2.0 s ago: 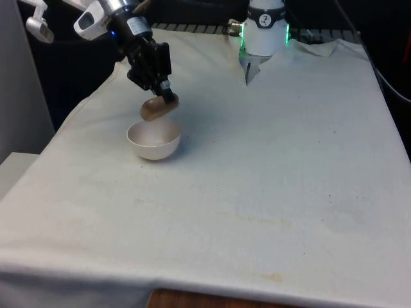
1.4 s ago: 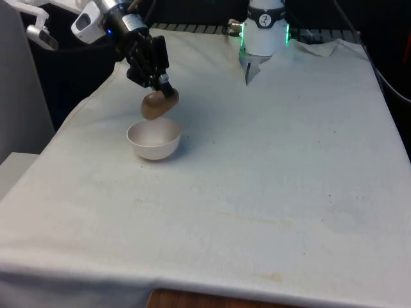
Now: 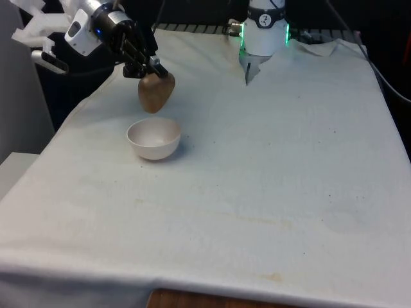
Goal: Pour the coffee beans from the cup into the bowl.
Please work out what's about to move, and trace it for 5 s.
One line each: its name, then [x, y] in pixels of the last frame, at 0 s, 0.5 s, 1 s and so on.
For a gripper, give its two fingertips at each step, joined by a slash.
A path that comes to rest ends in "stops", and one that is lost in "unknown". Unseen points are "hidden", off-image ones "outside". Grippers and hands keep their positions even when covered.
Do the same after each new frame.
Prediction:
brown wooden cup: [156, 92] [157, 87] [157, 82] [155, 76] [152, 71] [153, 70] [153, 69] [157, 70] [169, 72] [185, 72] [200, 73]
black two-finger gripper: [162, 78]/[166, 76] [162, 72]/[166, 69] [161, 65]/[165, 62] [159, 58]/[162, 55] [156, 51]/[159, 47] [156, 50]/[159, 46] [156, 49]/[159, 46] [160, 51]/[164, 47] [174, 52]/[177, 48] [191, 53]/[195, 49] [208, 53]/[211, 50]

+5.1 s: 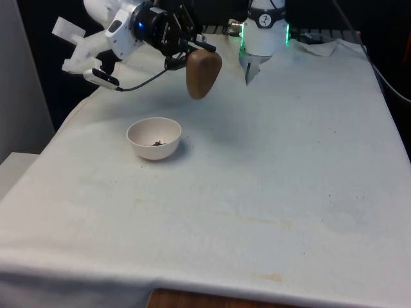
brown wooden cup: [203, 73] [218, 71] [230, 70] [240, 76] [247, 81] [253, 88] [256, 91] [259, 91] [261, 91] stops
black two-finger gripper: [211, 53]/[215, 50] [228, 52]/[231, 48] [241, 51]/[245, 48] [252, 57]/[255, 54] [260, 65]/[263, 62] [267, 72]/[270, 69] [271, 76]/[274, 73] [273, 76]/[276, 73] stops

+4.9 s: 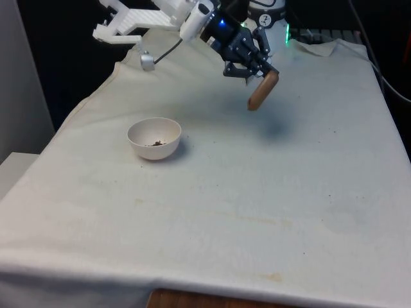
brown wooden cup: [263, 90] [264, 91] [266, 95] [269, 99] [274, 103] [275, 107] [268, 110] [264, 113] [265, 115] [267, 119] [268, 121]
black two-finger gripper: [275, 76]/[278, 73] [275, 76]/[278, 74] [274, 80]/[278, 78] [275, 84]/[279, 82] [281, 89]/[285, 87] [282, 94]/[286, 92] [276, 98]/[281, 96] [274, 102]/[278, 100] [276, 105]/[280, 103] [278, 109]/[282, 107] [279, 113]/[283, 111]

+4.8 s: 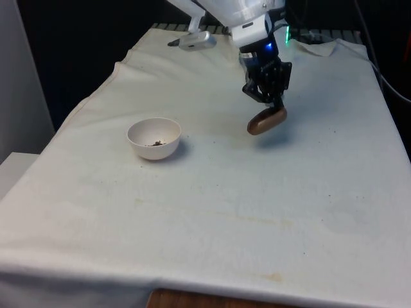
brown wooden cup: [267, 121] [268, 122] [265, 124] [261, 127] [258, 130] [256, 131] [254, 133] [257, 136] [261, 139] stops
black two-finger gripper: [278, 112]/[283, 110] [279, 115]/[284, 113] [277, 117]/[282, 116] [274, 121]/[279, 119] [273, 124]/[277, 122] [271, 126]/[275, 125] [269, 128]/[274, 127] [270, 132]/[278, 130] [264, 133]/[289, 126] [259, 126]/[296, 116] [263, 109]/[301, 99]

